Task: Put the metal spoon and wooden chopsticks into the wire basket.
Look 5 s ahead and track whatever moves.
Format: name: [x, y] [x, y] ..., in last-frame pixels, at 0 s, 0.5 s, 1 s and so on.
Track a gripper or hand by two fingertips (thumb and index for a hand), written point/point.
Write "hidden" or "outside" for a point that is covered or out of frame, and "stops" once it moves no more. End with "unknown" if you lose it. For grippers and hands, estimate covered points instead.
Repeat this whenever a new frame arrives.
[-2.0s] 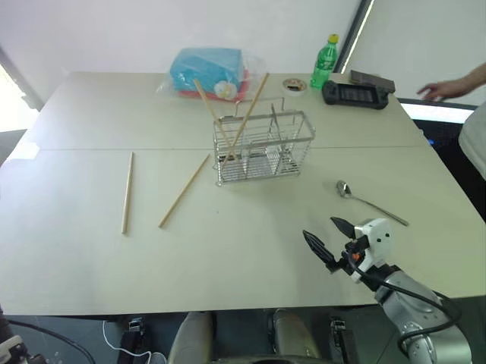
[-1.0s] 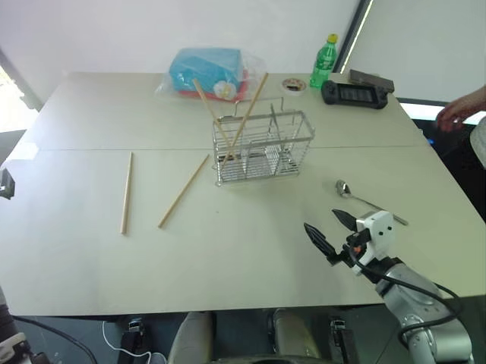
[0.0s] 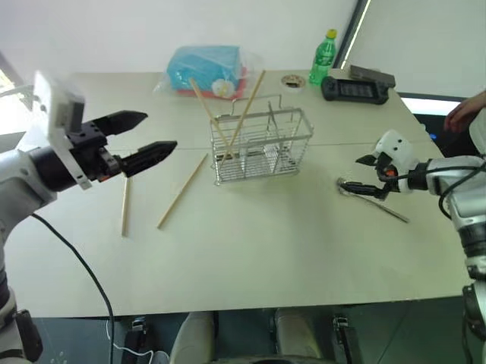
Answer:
metal spoon: [370, 202] [370, 202] [370, 201] [371, 197] [355, 119] [302, 55] [286, 75] [282, 124] [284, 125] [288, 125] [289, 125]
left gripper: [148, 115]/[178, 143] [149, 115]/[179, 144] [164, 124]/[191, 159] [178, 140]/[198, 178] [174, 134]/[194, 172] [167, 113]/[189, 149] [166, 110]/[189, 146] [163, 105]/[188, 141] [82, 122]/[119, 137] [82, 144]/[118, 148] [109, 153]/[138, 157]
right gripper: [339, 185]/[355, 161] [358, 198]/[371, 175] [358, 203]/[366, 183] [358, 195]/[361, 191] [351, 118]/[353, 113] [299, 54]/[301, 50] [283, 75]/[286, 71] [269, 98]/[292, 78] [292, 117]/[309, 84] [281, 166]/[297, 137] [274, 196]/[291, 168]
human hand: [451, 129]/[445, 129] [453, 127]/[446, 129] [453, 127]/[446, 128] [456, 127]/[450, 129] outside outside [448, 124]/[442, 127] [447, 124]/[441, 127] outside [453, 122]/[447, 121] [458, 117]/[452, 116]

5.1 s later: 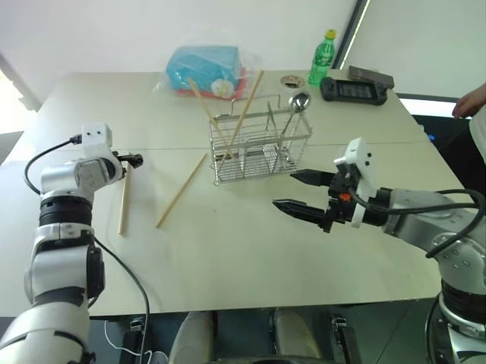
metal spoon: [289, 125] [289, 125] [289, 125] [289, 125] [289, 125] [289, 125] [290, 128] [292, 134] stops
wooden chopstick: [127, 193] [124, 193] [121, 189] [129, 145] [162, 37] [221, 53] [234, 75] [231, 109] stops
wooden chopstick: [183, 191] [183, 191] [183, 191] [183, 191] [183, 191] [183, 191] [183, 191] [183, 191] [183, 191] [183, 191] [162, 154]
left gripper: [114, 155]/[142, 159] [117, 161]/[133, 163] [118, 160]/[123, 161] [119, 115]/[125, 116] [143, 0]/[150, 0] [221, 0]/[227, 0] [220, 3]/[235, 4] [172, 0]/[212, 0] [101, 83]/[139, 88] [169, 146]/[195, 158] [149, 105]/[169, 114]
right gripper: [273, 202]/[290, 174] [274, 196]/[293, 171] [275, 191]/[296, 167] [278, 192]/[299, 168] [284, 191]/[307, 169] [287, 190]/[313, 171] [289, 190]/[316, 170] [289, 185]/[316, 166] [285, 186]/[310, 167] [282, 187]/[306, 168] [283, 191]/[306, 171]
human hand: [459, 116]/[453, 115] [462, 117]/[456, 117] [462, 120]/[456, 120] [462, 126]/[456, 127] [464, 129]/[458, 130] [461, 127]/[454, 127] [459, 126]/[453, 127] [458, 126]/[452, 126] [461, 128]/[455, 129] [446, 129]/[440, 130] outside

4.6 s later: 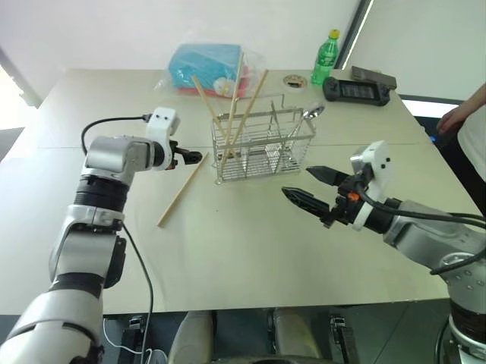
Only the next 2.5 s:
wooden chopstick: [183, 191] [156, 145] [130, 99] [117, 35] [177, 74] [238, 113]
left gripper: [176, 144]/[202, 156] [143, 96]/[161, 104] [109, 47]/[121, 52] [91, 0]/[97, 0] [155, 3]/[177, 4] [220, 6]/[257, 8]
right gripper: [282, 188]/[305, 168] [283, 191]/[307, 172] [284, 195]/[308, 175] [286, 197]/[310, 177] [288, 195]/[313, 176] [290, 194]/[317, 176]
human hand: [443, 130]/[437, 131] outside outside outside outside [484, 162]/[479, 160]

